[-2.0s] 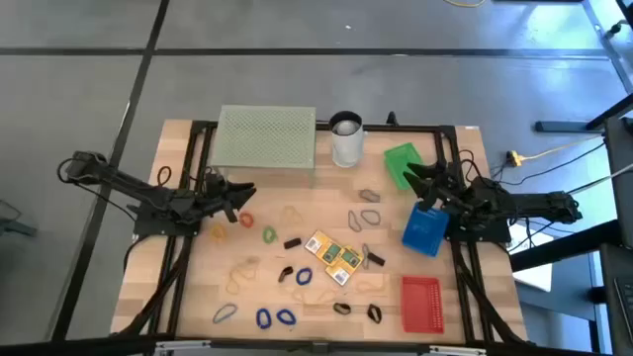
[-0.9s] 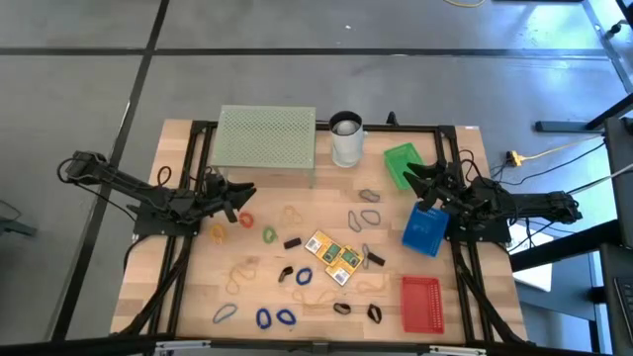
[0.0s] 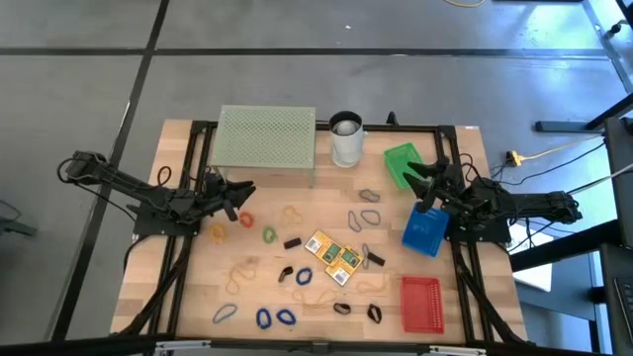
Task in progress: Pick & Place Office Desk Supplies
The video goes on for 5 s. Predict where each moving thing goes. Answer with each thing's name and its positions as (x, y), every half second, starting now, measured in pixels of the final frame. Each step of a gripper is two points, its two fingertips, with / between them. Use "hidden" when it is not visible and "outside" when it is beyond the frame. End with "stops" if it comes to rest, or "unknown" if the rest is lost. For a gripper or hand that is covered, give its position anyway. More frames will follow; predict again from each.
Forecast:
grey rubber band: (369, 196) (369, 196) (369, 196) (369, 196) (369, 196) hidden hidden hidden hidden (363, 147) hidden
robot's left gripper: (254, 183)/(256, 187) (254, 182)/(256, 188) (246, 171)/(250, 176) (246, 171)/(250, 176) (245, 171)/(250, 176) (242, 168)/(248, 173) stops
robot's right gripper: (403, 173)/(408, 163) (406, 173)/(410, 162) (402, 164)/(408, 154) (368, 171)/(377, 162) (359, 202)/(364, 191) (363, 198)/(369, 188) (363, 196)/(368, 189) (364, 193)/(364, 192) (352, 173)/(352, 173) (365, 142)/(366, 142) (390, 141)/(390, 141)

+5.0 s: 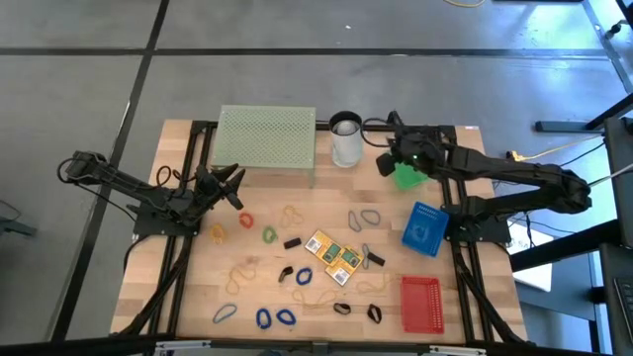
grey rubber band: (354, 222) (354, 222) (354, 222) (354, 222) (354, 222) (354, 222) (354, 222) (354, 222) (354, 222) (333, 205) (317, 184)
robot's right gripper: (390, 141)/(390, 141) (408, 159)/(408, 159) (409, 163)/(410, 163) (405, 163)/(412, 161) (398, 158)/(413, 156) (359, 192)/(366, 187) (353, 219)/(360, 212) (349, 216)/(354, 206) (352, 209)/(353, 208) (331, 199)/(331, 199) (304, 176)/(304, 175)

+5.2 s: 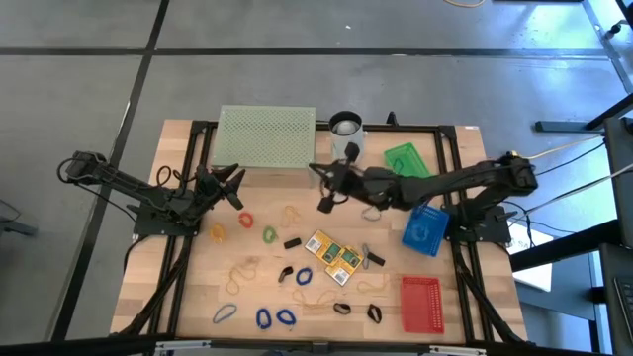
grey rubber band: (312, 175) hidden hidden hidden hidden hidden hidden hidden (408, 166) stops
robot's right gripper: (309, 165)/(310, 164) (309, 175)/(310, 174) (347, 173)/(347, 172) (381, 163)/(382, 162) (412, 148)/(413, 147) (411, 159)/(413, 158) (398, 161)/(408, 157) (360, 183)/(367, 178) (359, 222)/(362, 214) (361, 220)/(365, 213) (362, 216)/(365, 211)

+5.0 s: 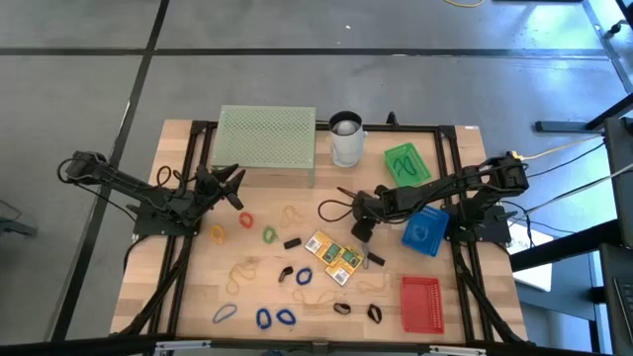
grey rubber band: hidden hidden (335, 184) (333, 188) (362, 181) hidden hidden hidden (405, 170) stops
robot's right gripper: (362, 216)/(365, 211) (361, 211)/(362, 211) (330, 183)/(331, 182) (331, 185)/(331, 185) (353, 180)/(353, 180) (407, 163)/(407, 163) (412, 154)/(415, 154) (410, 151)/(424, 149) (376, 193)/(382, 184) (363, 234)/(361, 226) (351, 251)/(349, 243)

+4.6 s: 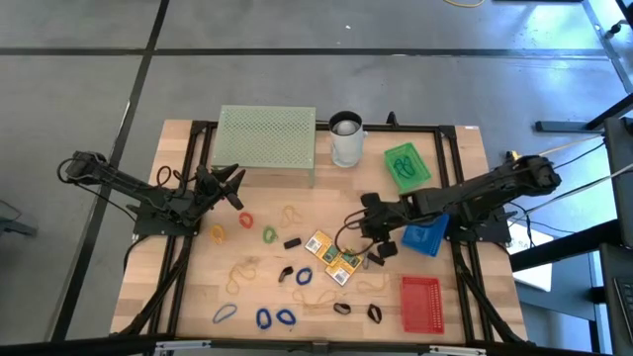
robot's right gripper: (361, 237)/(359, 229) (348, 253)/(345, 245) (346, 255)/(343, 248) (343, 255)/(340, 247) (343, 259)/(340, 251) (339, 254)/(337, 250) (336, 253)/(336, 252) (336, 256)/(334, 248) (336, 256)/(332, 247) (336, 247)/(331, 239) (332, 247)/(329, 240)

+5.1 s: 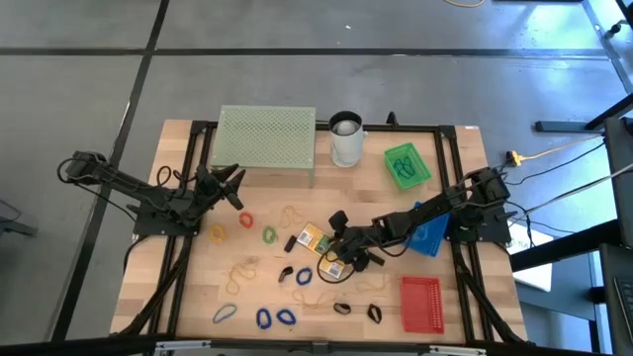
small yellow box: (315, 239) (318, 238) (313, 247) (308, 217) (302, 184) (322, 182) (346, 203) (371, 222) (403, 230) (416, 228) (420, 227)
robot's right gripper: (332, 247)/(329, 241) (331, 244)/(331, 244) (322, 233)/(322, 232) (324, 201)/(324, 201) (325, 185)/(325, 185) (324, 192)/(324, 192) (344, 214)/(344, 214) (373, 232)/(373, 232) (407, 232)/(408, 232) (420, 230)/(420, 230) (430, 229)/(430, 229)

